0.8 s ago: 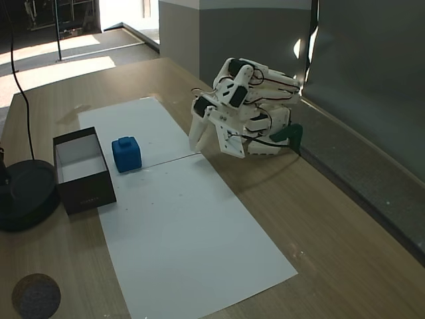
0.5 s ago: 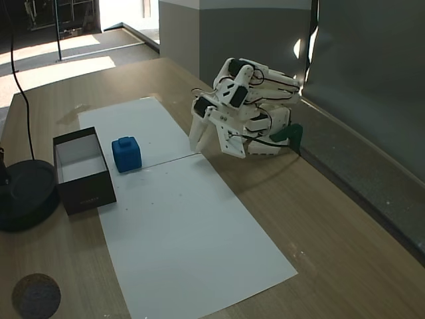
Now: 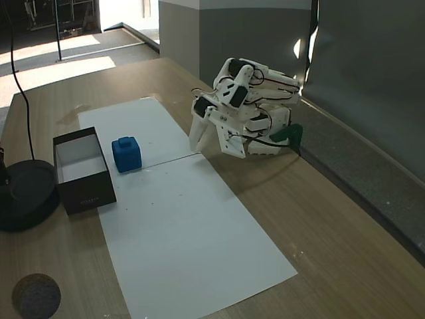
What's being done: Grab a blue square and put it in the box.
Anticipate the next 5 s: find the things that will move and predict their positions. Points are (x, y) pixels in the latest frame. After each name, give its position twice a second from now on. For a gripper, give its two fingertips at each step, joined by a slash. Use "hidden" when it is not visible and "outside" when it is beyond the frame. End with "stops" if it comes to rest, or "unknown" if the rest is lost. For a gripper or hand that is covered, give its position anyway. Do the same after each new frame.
blue cube: (127, 155) (127, 155) (127, 155) (126, 154) (124, 154) (120, 151) (103, 140) (85, 129) (81, 161) (82, 169) (82, 169)
gripper: (194, 152)/(194, 152) (175, 132)/(160, 118) (158, 123)/(129, 115) (146, 148)/(116, 153) (135, 153)/(114, 156) (134, 152)/(120, 154) (125, 94)/(110, 90) (89, 110)/(74, 104) (88, 139)/(60, 133) (117, 54)/(117, 54) (188, 57)/(188, 57)

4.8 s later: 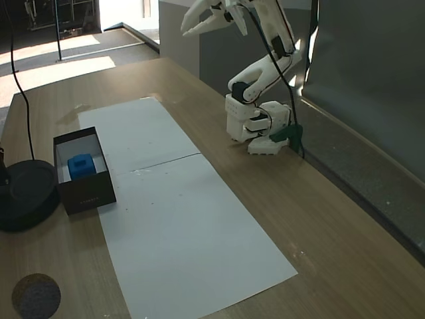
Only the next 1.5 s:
gripper: (181, 34)/(181, 34) (184, 70)/(184, 70) (166, 113)/(166, 113) (186, 147)/(186, 147)

